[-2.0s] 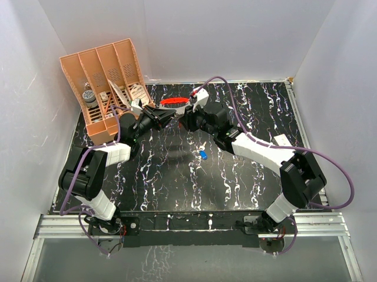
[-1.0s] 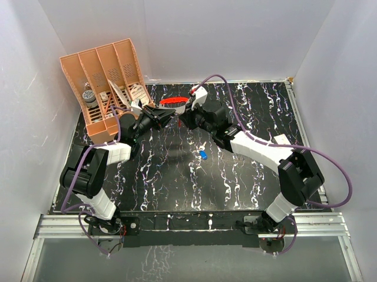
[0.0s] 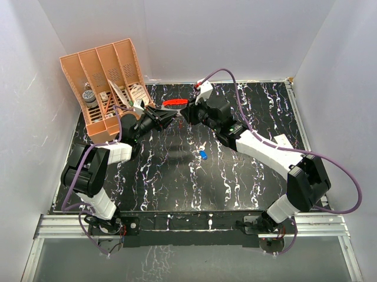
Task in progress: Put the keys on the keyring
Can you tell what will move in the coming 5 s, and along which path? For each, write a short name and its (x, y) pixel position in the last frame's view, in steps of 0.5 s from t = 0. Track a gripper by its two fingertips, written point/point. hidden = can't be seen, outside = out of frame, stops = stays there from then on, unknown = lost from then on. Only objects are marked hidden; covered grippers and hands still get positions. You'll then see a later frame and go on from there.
metal keyring holder with red handle: (178, 108) (178, 108) (178, 108) (179, 108) (180, 108) (181, 108) (182, 107) (183, 108) (186, 109) stops
key with red tag: (180, 123) (180, 123) (181, 123) (181, 123) (182, 124) (183, 124) (182, 124) (183, 125) (185, 126) (187, 128) (187, 128)
robot's right gripper: (181, 110)/(184, 109) (180, 113)/(183, 112) (180, 113)/(185, 111) (197, 100)/(204, 100) (191, 106)/(197, 106) (189, 107)/(192, 108) (190, 104)/(191, 104) (192, 105)/(192, 105) (197, 104)/(197, 105) (198, 106)/(198, 107) (198, 107)/(198, 108)

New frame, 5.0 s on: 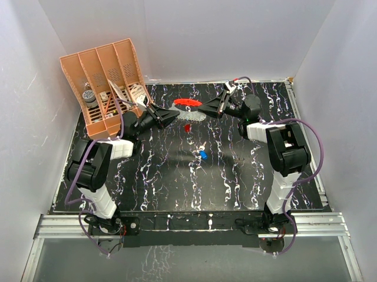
metal keyring holder with red handle: (188, 110) (181, 107) (180, 107) (178, 106) (178, 105) (177, 104) (177, 104) (177, 103) (177, 103) (172, 105) (171, 105)
key with red tag: (187, 128) (183, 124) (183, 125) (182, 123) (182, 122) (181, 121) (181, 120) (181, 120) (183, 120) (177, 120) (177, 120)
robot's left gripper: (179, 112)/(179, 111) (173, 109)/(173, 108) (172, 109)/(172, 109) (171, 109)/(171, 108) (171, 108)/(171, 107) (171, 107)/(170, 106) (170, 107)/(170, 106) (170, 106)/(170, 105) (170, 106)/(170, 105) (165, 108)/(165, 107) (165, 109)/(165, 108)
robot's right gripper: (198, 106)/(198, 108) (203, 101)/(205, 103) (188, 104)/(192, 102) (181, 113)/(185, 112) (181, 114)/(185, 112) (182, 115)/(185, 113) (183, 118)/(187, 117) (181, 118)/(185, 116) (182, 122)/(186, 120) (180, 115)/(184, 113) (177, 114)/(181, 112)

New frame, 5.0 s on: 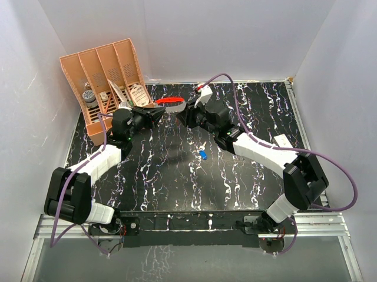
robot's right gripper: (177, 114)/(181, 113) (178, 115)/(181, 114) (179, 115)/(182, 114) (178, 114)/(182, 113) (177, 114)/(180, 112) (177, 112)/(179, 111) (178, 112)/(180, 111) (180, 110)/(182, 110) (179, 105)/(181, 105) (180, 114)/(184, 113) (181, 117)/(185, 116)

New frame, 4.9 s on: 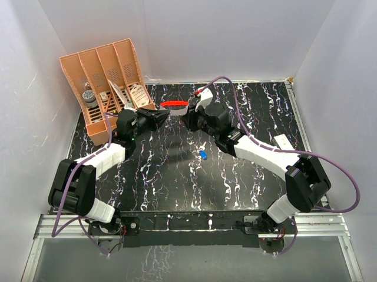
metal keyring holder with red handle: (175, 109) (176, 108) (175, 107) (176, 107) (176, 107) (177, 106) (176, 105) (176, 102) (173, 102) stops
robot's right gripper: (181, 117)/(185, 116) (181, 117)/(184, 116) (181, 116)/(184, 115) (182, 115)/(183, 114) (183, 114)/(184, 114) (183, 110)/(184, 110) (182, 110)/(182, 109) (181, 108)/(182, 107) stops

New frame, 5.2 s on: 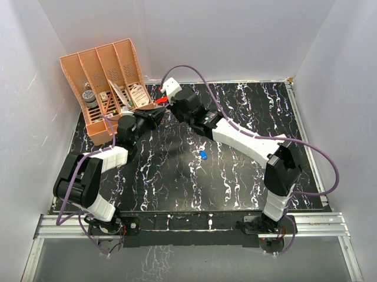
metal keyring holder with red handle: (171, 103) hidden hidden (173, 106) (173, 106) (174, 106) (176, 106) (179, 107) (180, 113) stops
key with red tag: hidden hidden hidden hidden (180, 122) (179, 122) (180, 123) (183, 124) (182, 129) (179, 131) (177, 131)
robot's left gripper: (166, 108)/(166, 107) (168, 110)/(168, 109) (168, 110)/(168, 109) (168, 110)/(168, 109) (169, 110)/(169, 109) (169, 110)/(169, 109) (171, 108)/(171, 107) (172, 109)/(172, 108) (172, 119)/(172, 118) (171, 116)/(171, 116) (170, 116)/(169, 116)
robot's right gripper: (176, 108)/(177, 108) (179, 112)/(180, 111) (179, 112)/(180, 111) (180, 111)/(181, 110) (179, 112)/(180, 111) (180, 113)/(181, 112) (181, 112)/(183, 110) (197, 105)/(212, 99) (214, 110)/(230, 109) (208, 116)/(223, 114) (206, 119)/(221, 117)

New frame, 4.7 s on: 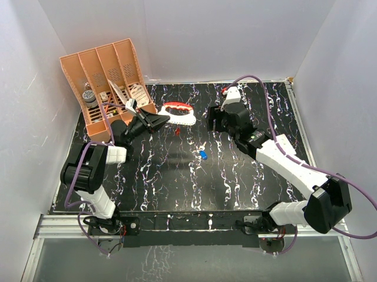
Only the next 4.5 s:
robot's right gripper: (207, 119)/(221, 116) (206, 120)/(220, 118) (205, 120)/(219, 118) (205, 120)/(219, 118) (204, 121)/(218, 119) (202, 131)/(214, 128) (202, 150)/(211, 148) (199, 146)/(206, 145) (197, 150)/(202, 149) (198, 147)/(200, 146)

